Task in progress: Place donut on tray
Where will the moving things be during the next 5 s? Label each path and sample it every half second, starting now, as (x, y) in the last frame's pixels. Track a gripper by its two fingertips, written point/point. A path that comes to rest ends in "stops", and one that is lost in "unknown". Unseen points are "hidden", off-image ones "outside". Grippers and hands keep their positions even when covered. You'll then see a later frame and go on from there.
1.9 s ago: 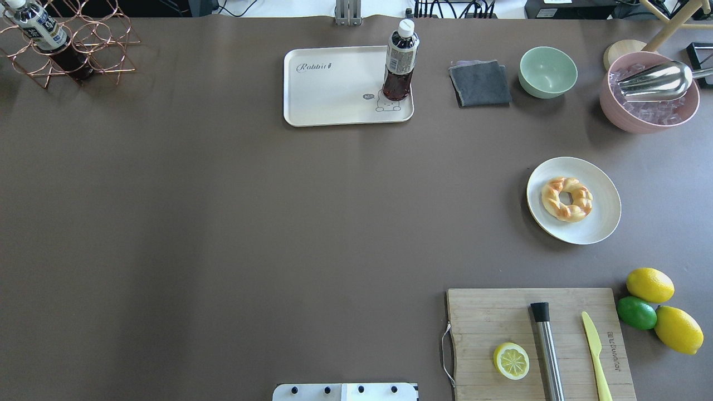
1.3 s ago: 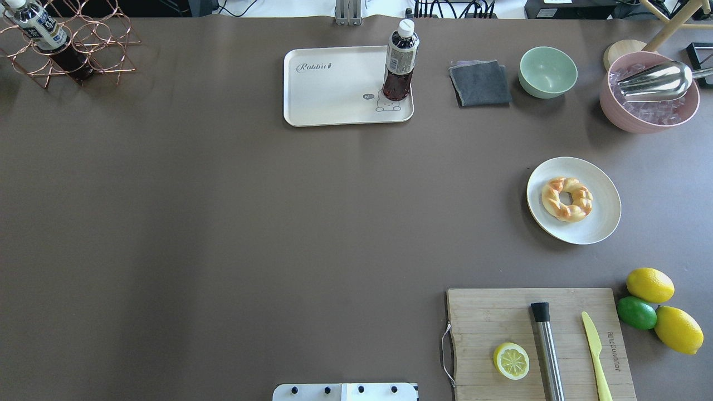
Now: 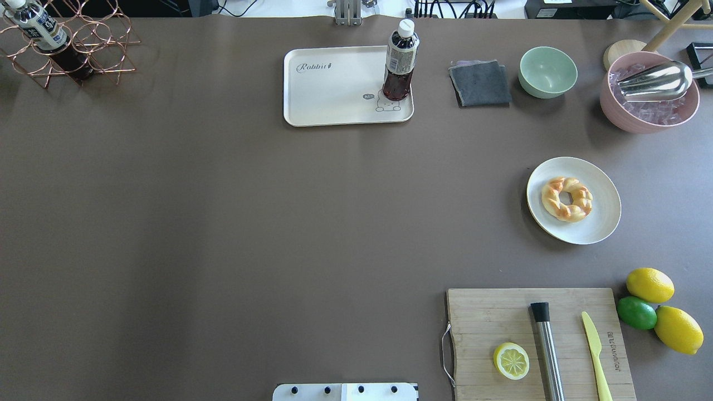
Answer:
white round plate: (574, 200) (574, 200) (574, 200) (574, 200) (574, 200) (574, 200) (569, 198) (556, 190) (518, 179) (470, 174) (403, 179)
golden twisted donut: (567, 199) (567, 199) (567, 199) (567, 199) (567, 199) (567, 199) (563, 197) (550, 191) (512, 179) (465, 174) (401, 178)
robot's left gripper: outside outside outside outside outside outside outside outside outside (40, 149)/(79, 144) (161, 168)/(203, 159)
robot's right gripper: outside outside outside (671, 183)/(708, 183) (611, 185)/(639, 187) (600, 191)/(622, 193) (609, 194)/(613, 194) (598, 187)/(600, 187) (571, 176)/(572, 176) (516, 181)/(518, 181) (453, 187)/(455, 188)

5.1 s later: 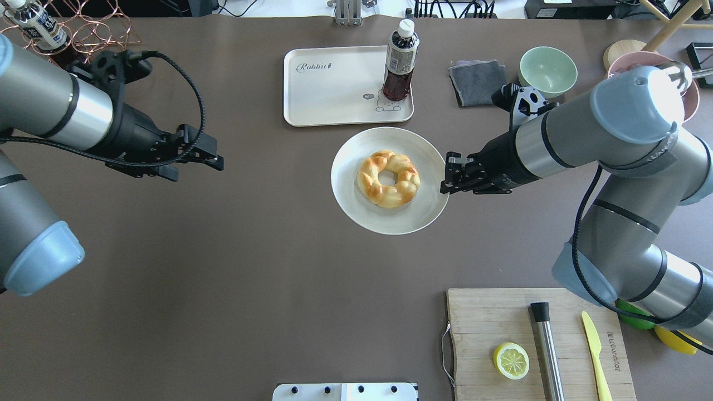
white round plate: (390, 180) (363, 195) (352, 206) (342, 216) (335, 214) (336, 211) (336, 184) (321, 111) (319, 82) (322, 71) (327, 70)
golden twisted donut: (389, 179) (362, 193) (351, 204) (342, 214) (335, 211) (336, 211) (335, 186) (321, 116) (320, 86) (325, 74) (331, 73)
robot's left gripper: (178, 174)/(220, 165) (238, 202)/(279, 190) (255, 215)/(294, 204) (265, 220)/(296, 210) (277, 219)/(289, 215) (282, 217)/(285, 217) (285, 199)/(287, 198) (278, 132)/(280, 130) (283, 102)/(284, 100) (293, 94)/(294, 93) (297, 96)/(308, 86)
robot's right gripper: (443, 189)/(445, 189) (417, 201)/(419, 201) (408, 219)/(410, 220) (399, 220)/(401, 220) (393, 217)/(395, 218) (393, 217)/(396, 217) (395, 202)/(432, 211) (435, 203)/(481, 213) (482, 211)/(527, 217) (508, 219)/(553, 222) (516, 215)/(561, 218)

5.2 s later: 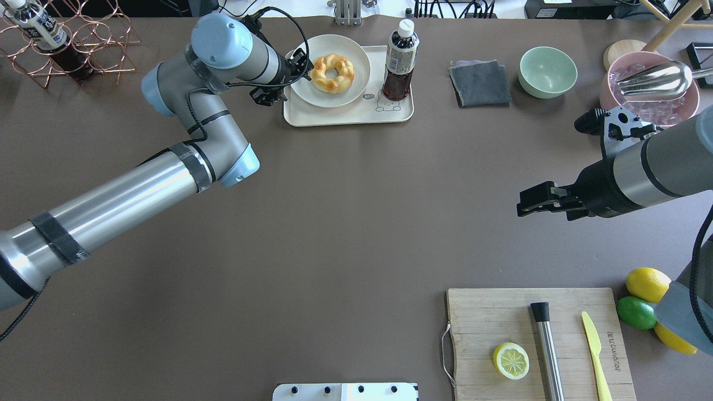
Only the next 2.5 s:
robot's left gripper: (286, 96)/(306, 79) (208, 103)/(242, 83) (21, 128)/(61, 129) outside outside outside
robot's right gripper: (520, 211)/(565, 215) (554, 197)/(599, 197) (640, 174)/(682, 169) outside outside outside

